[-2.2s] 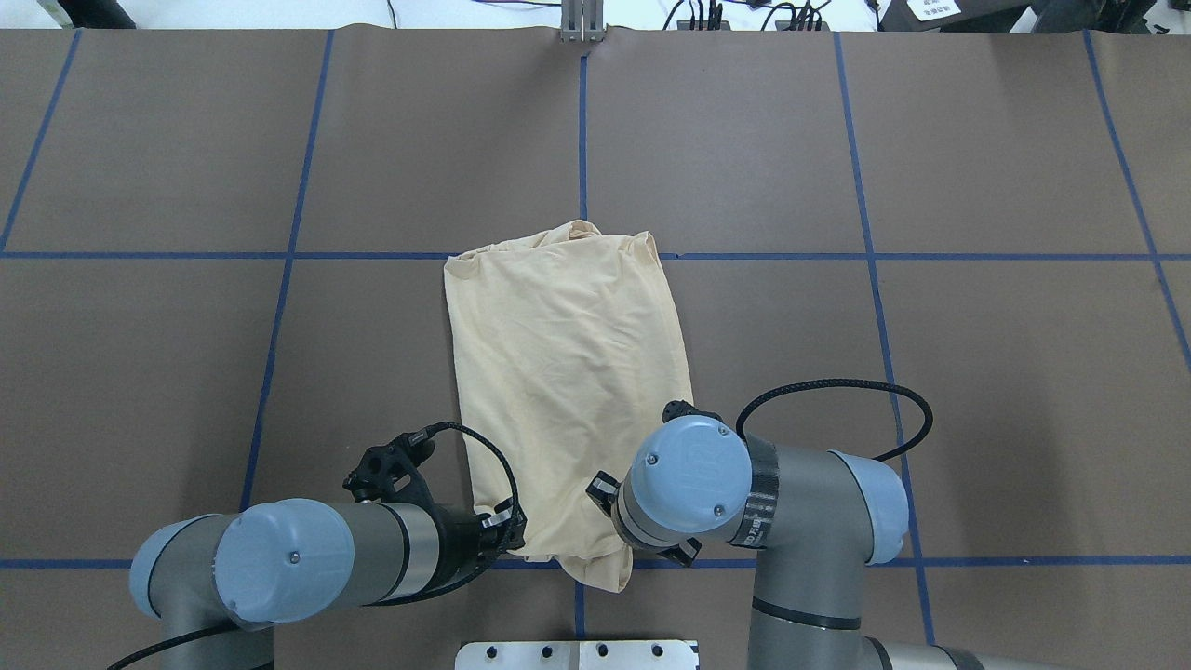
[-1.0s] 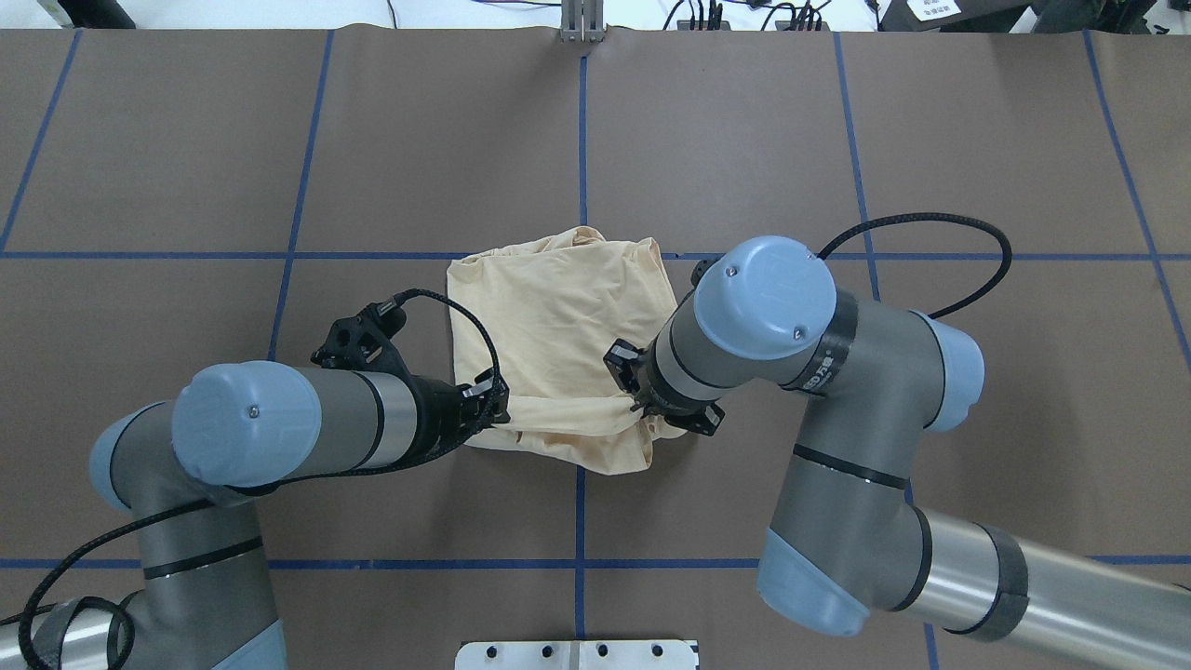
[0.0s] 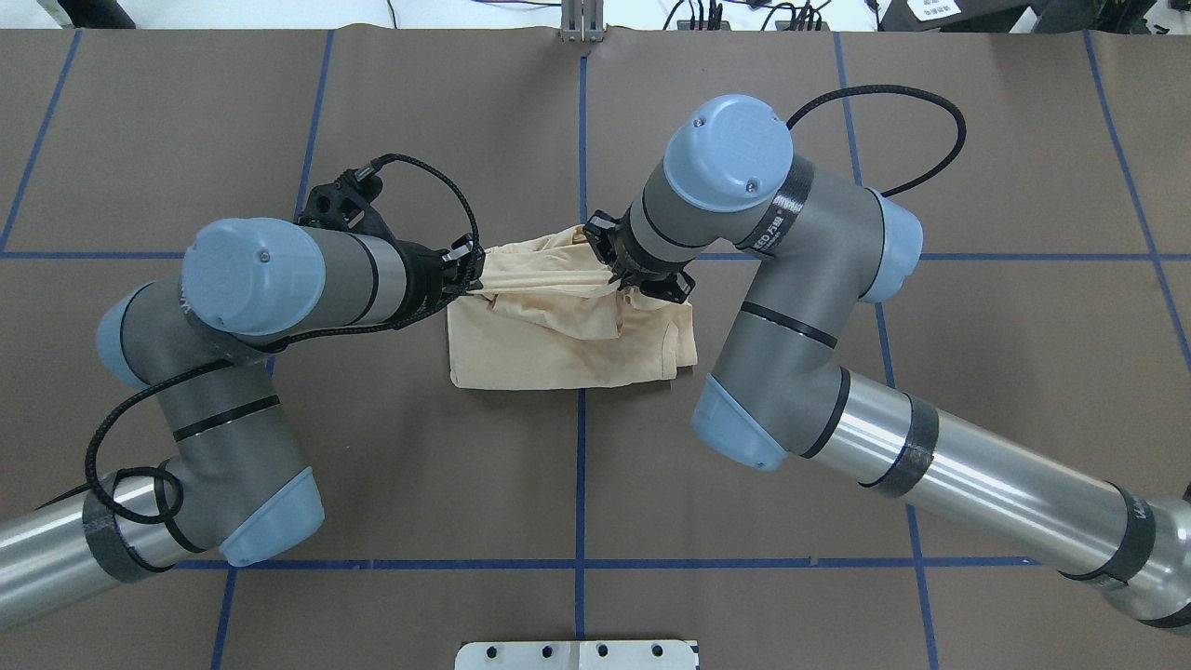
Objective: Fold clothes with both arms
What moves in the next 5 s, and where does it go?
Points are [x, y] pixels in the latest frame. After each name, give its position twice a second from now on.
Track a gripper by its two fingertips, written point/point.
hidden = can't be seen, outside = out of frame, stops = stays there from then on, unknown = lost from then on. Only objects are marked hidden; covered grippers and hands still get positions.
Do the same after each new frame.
robot's left gripper: [477, 281]/[480, 279] [486, 278]/[489, 276] [484, 279]/[487, 277] [487, 279]/[489, 277] [488, 279]/[492, 275] [446, 273]/[495, 234] [402, 254]/[457, 212] [342, 250]/[400, 213] [330, 246]/[388, 209] [324, 242]/[383, 205] [318, 246]/[376, 209]
robot's right gripper: [619, 274]/[621, 276] [596, 258]/[599, 260] [604, 249]/[607, 251] [605, 242]/[608, 244] [592, 228]/[614, 245] [589, 185]/[643, 229] [551, 232]/[613, 271] [540, 312]/[609, 325] [551, 326]/[615, 325] [534, 310]/[597, 309] [524, 264]/[583, 265]

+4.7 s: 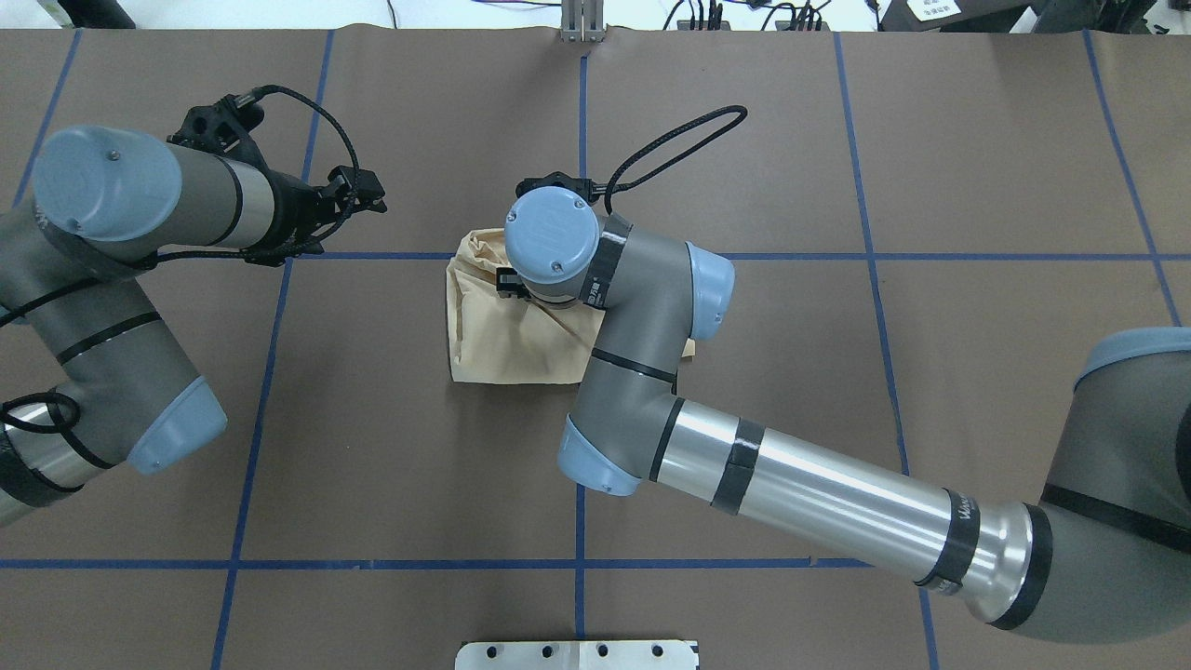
robot's left gripper: [322, 243]/[380, 206] [318, 246]/[375, 209] [313, 245]/[371, 208] [290, 221]/[349, 185] [279, 219]/[339, 184] [274, 216]/[334, 181] [272, 214]/[332, 178] [258, 206]/[319, 172] [199, 197]/[265, 172] [125, 162]/[195, 142] [96, 154]/[168, 133]
robot's right gripper: [531, 295]/[593, 295] [527, 250]/[584, 251] [551, 202]/[607, 204] [506, 173]/[571, 174] [490, 230]/[556, 224] [490, 242]/[555, 234] [486, 239]/[548, 230] [469, 213]/[535, 204] [527, 173]/[598, 167] [673, 151]/[744, 150] [800, 143]/[872, 142]

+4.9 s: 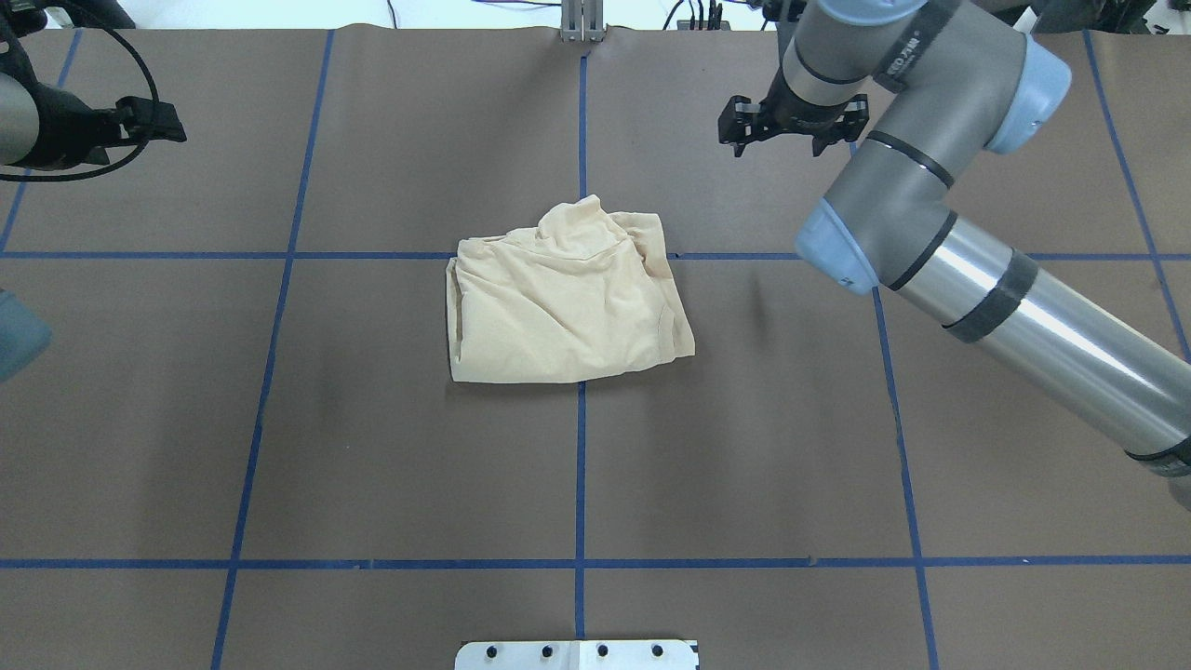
robot's left gripper: [99, 154]/[171, 134] [18, 141]/[99, 137] outside outside outside outside outside outside outside outside outside
robot's right gripper: [788, 145]/[859, 144] [931, 135]/[1005, 126] [1080, 166]/[1152, 151] [1150, 219]/outside outside outside outside outside outside outside outside

